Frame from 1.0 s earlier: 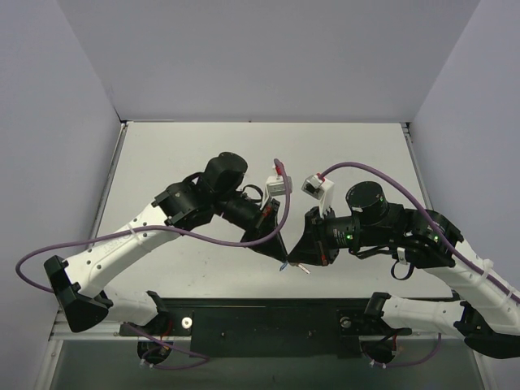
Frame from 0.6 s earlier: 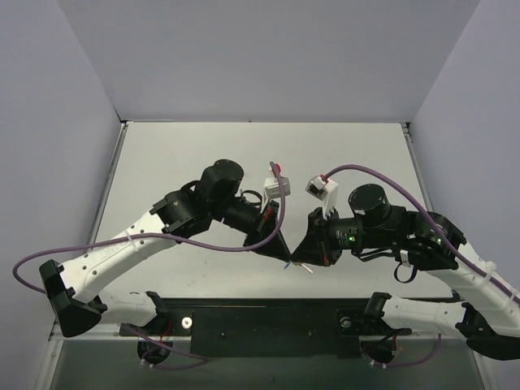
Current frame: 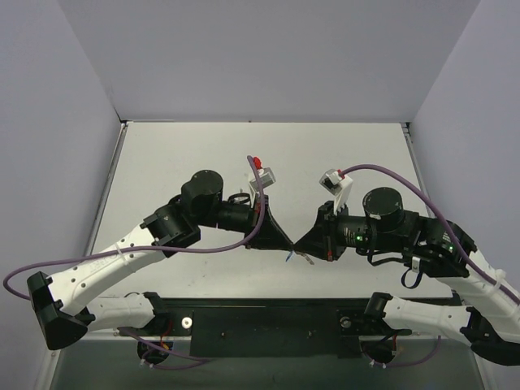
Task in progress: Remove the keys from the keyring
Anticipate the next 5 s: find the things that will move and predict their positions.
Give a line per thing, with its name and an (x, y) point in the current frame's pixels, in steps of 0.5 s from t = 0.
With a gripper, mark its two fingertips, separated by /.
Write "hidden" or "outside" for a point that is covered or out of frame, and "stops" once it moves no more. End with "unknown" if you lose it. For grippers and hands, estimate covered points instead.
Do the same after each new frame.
blue key tag: (289, 256) (292, 249) (284, 239) (267, 230) (219, 231) (192, 238) (191, 238) (188, 237) (192, 237) (207, 235) (226, 221)
silver key: (308, 258) (308, 256) (310, 254) (316, 249) hidden (296, 241) (276, 226) (249, 217) (229, 214) (225, 213) hidden
robot's left gripper: (293, 246)/(293, 246) (294, 237)/(294, 237) (290, 223)/(290, 223) (263, 219)/(263, 219) (215, 223)/(215, 223) (189, 231)/(189, 231) (186, 230)/(186, 230) (185, 230)/(185, 230) (185, 230)/(185, 230) (202, 229)/(202, 229) (223, 218)/(223, 218)
robot's right gripper: (295, 246)/(296, 245) (295, 242)/(296, 241) (297, 243)/(299, 242) (307, 235)/(309, 234) (303, 234)/(305, 234) (289, 230)/(291, 230) (271, 220)/(273, 220) (250, 206)/(258, 207) (257, 207)/(274, 209) (285, 216)/(303, 219) (306, 230)/(324, 233)

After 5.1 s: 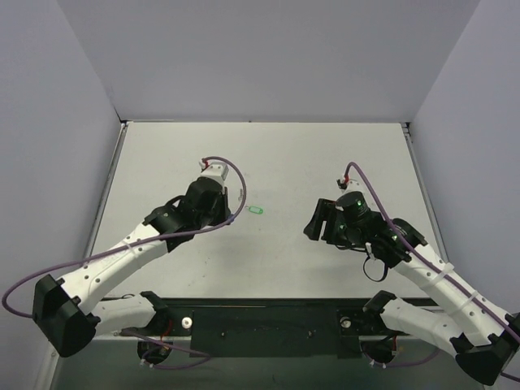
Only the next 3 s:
blue key tag: (231, 217) (239, 213) (245, 211) stops
robot's left gripper: (228, 212)/(228, 212) (230, 195)/(250, 195) (224, 188)/(247, 189) (197, 207)/(220, 210) (180, 217)/(205, 224) (175, 218)/(200, 226) (169, 218)/(196, 225)
robot's right gripper: (306, 231)/(325, 233) (313, 235)/(331, 237) (318, 237)/(337, 239) (318, 232)/(339, 234) (316, 222)/(339, 221) (336, 215)/(363, 217) (345, 245)/(368, 247)

